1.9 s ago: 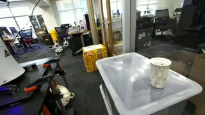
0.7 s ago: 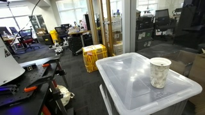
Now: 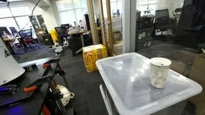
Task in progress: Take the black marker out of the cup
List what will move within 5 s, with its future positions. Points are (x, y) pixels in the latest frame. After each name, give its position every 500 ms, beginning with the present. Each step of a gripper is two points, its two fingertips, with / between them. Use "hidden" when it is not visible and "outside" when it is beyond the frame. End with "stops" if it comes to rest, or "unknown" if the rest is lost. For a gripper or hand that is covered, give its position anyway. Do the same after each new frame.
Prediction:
gripper: outside outside outside outside outside/(132, 3) outside/(132, 4) (160, 0)/(137, 12) (163, 13)/(141, 21) (162, 19)/(142, 26) (159, 29)/(141, 32) (161, 38)/(144, 39)

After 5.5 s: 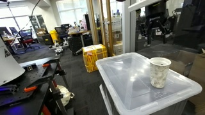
gripper: (165, 43)/(150, 44) (166, 51)/(154, 51) (165, 56)/(155, 56) (165, 59)/(155, 58) (166, 61)/(156, 60) (165, 63)/(155, 62) (164, 65)/(155, 64) (163, 66)/(155, 65) (163, 67)/(155, 65) (162, 66)/(158, 65) (161, 65)/(157, 64)

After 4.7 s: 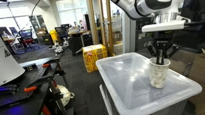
black marker: (159, 74) (157, 72) (158, 67) (160, 59) (158, 48) (153, 39) (145, 37) (136, 43) (129, 45) (128, 51) (131, 59)
gripper: (162, 65)/(158, 65) (160, 64)/(156, 64) (161, 61)/(157, 60) (164, 52)/(160, 52) (163, 41)/(159, 41) (156, 28)/(152, 29) (147, 30)/(144, 30) (138, 37)/(135, 38) (130, 40)/(128, 41) (126, 43)/(123, 43) (125, 45)/(119, 45)

